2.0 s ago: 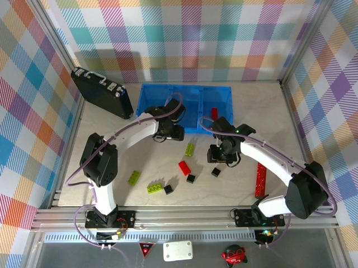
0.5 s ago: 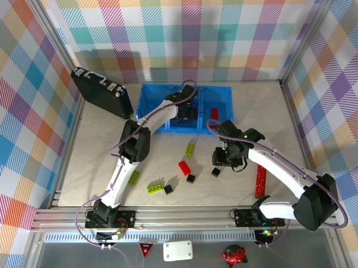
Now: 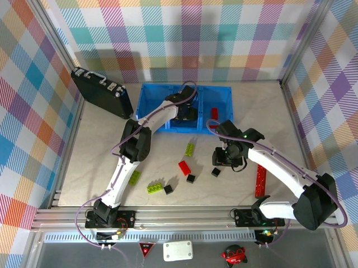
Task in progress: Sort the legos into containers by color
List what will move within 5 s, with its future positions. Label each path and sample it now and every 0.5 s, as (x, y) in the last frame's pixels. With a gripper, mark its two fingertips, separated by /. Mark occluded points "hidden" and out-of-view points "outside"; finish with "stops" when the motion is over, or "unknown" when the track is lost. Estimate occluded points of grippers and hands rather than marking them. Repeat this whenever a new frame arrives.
robot's left gripper: (180, 116)/(192, 117) (179, 115)/(193, 116) (179, 105)/(192, 105) (167, 119)/(182, 119) (157, 135)/(172, 135) (146, 156)/(161, 155) (136, 165)/(151, 162) (133, 166)/(148, 162) (131, 169)/(146, 165) stops
robot's right gripper: (216, 163)/(225, 164) (216, 163)/(225, 164) (216, 163)/(225, 164) (215, 163)/(224, 163) (212, 164)/(221, 164) (202, 164)/(211, 164) (185, 164)/(193, 162) (180, 166)/(188, 164) (179, 170)/(186, 167) (179, 168)/(185, 166) (183, 164)/(189, 162)

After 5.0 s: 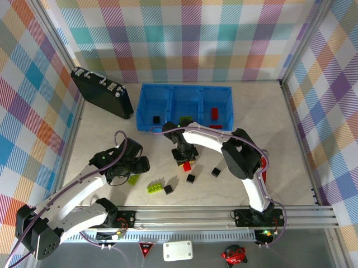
red lego brick: (186, 165) (202, 150) (213, 135) (212, 122) (211, 113) (209, 114) (208, 115) (208, 115) hidden (208, 115) (208, 115)
robot's right gripper: (183, 164)/(189, 162) (201, 148)/(207, 147) (212, 125)/(218, 125) (209, 110)/(215, 110) (207, 112)/(213, 112) (206, 111)/(213, 112) (206, 111)/(213, 112) (209, 107)/(217, 107) (203, 119)/(211, 119) (204, 131)/(212, 130) (204, 142)/(212, 141)

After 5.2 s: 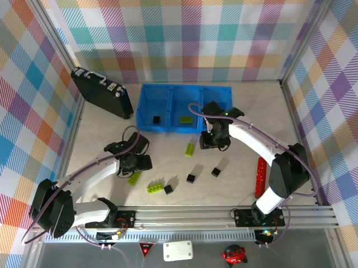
lime green lego brick: (134, 178) (136, 179) (139, 179) (142, 179) (145, 175) (157, 156) (168, 136) (179, 119) (183, 111) (186, 107) (186, 110)
robot's left gripper: (131, 169)/(147, 165) (128, 178)/(143, 172) (133, 180)/(147, 174) (137, 180)/(147, 177) (140, 177)/(146, 176) (147, 158)/(153, 156) (164, 135)/(170, 134) (177, 116)/(183, 116) (182, 103)/(188, 103) (181, 104)/(187, 105) (181, 107)/(188, 108)
robot's right gripper: (204, 147)/(212, 147) (204, 152)/(211, 152) (203, 153)/(210, 153) (202, 154)/(210, 153) (205, 153)/(213, 152) (210, 156)/(218, 155) (214, 159)/(222, 158) (216, 163)/(224, 163) (216, 166)/(224, 166) stops

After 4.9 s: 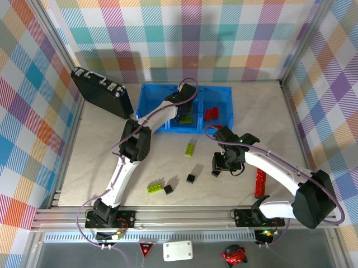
robot's left gripper: (181, 107)/(187, 108) (181, 108)/(189, 109) (181, 111)/(189, 111) (174, 118)/(182, 118) (166, 138)/(175, 138) (163, 162)/(172, 162) (164, 178)/(175, 177) (159, 189)/(170, 187) (163, 190)/(173, 188) (162, 192)/(169, 190) (164, 184)/(170, 183)
robot's right gripper: (216, 168)/(224, 168) (216, 168)/(224, 168) (214, 167)/(222, 167) (212, 166)/(220, 166) (211, 166)/(219, 167) (209, 166)/(217, 166) (206, 167)/(214, 167) stops

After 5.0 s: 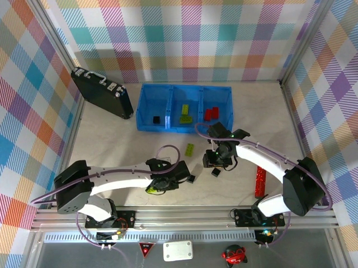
robot's left gripper: (164, 183)/(170, 182) (151, 162)/(158, 161) (146, 139)/(153, 139) (149, 122)/(154, 122) (149, 111)/(154, 111) (147, 117)/(153, 118) (146, 118)/(154, 118) (148, 112)/(156, 112) (145, 117)/(154, 116) (138, 127)/(147, 127) (135, 134)/(144, 135)
robot's right gripper: (206, 166)/(214, 166) (208, 166)/(216, 166) (210, 166)/(218, 167) (212, 167)/(220, 168) (213, 167)/(222, 168) (213, 167)/(222, 168) (213, 166)/(222, 168) (214, 168)/(223, 169) (214, 170)/(223, 171) (210, 169)/(222, 171) (211, 170)/(222, 173)

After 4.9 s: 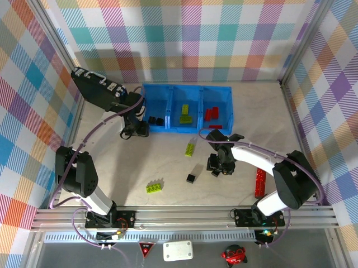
small black lego brick: (216, 172) (216, 172) (216, 171) (212, 167) (196, 152) (176, 137) (165, 128) (160, 122) (154, 116) (154, 114) hidden
robot's left gripper: (135, 133)/(144, 133) (136, 134)/(145, 135) (136, 134)/(145, 135) (133, 132)/(142, 132) (128, 129)/(136, 129) (126, 128)/(135, 128) (124, 127)/(133, 127) stops
robot's right gripper: (211, 170)/(222, 172) (210, 171)/(220, 174) (211, 172)/(219, 174) (208, 168)/(214, 169) (194, 156)/(201, 157) (172, 140)/(179, 140) (156, 130)/(163, 130) (150, 123)/(156, 123) (146, 118)/(152, 117) (147, 114)/(153, 114) (149, 115)/(155, 115)

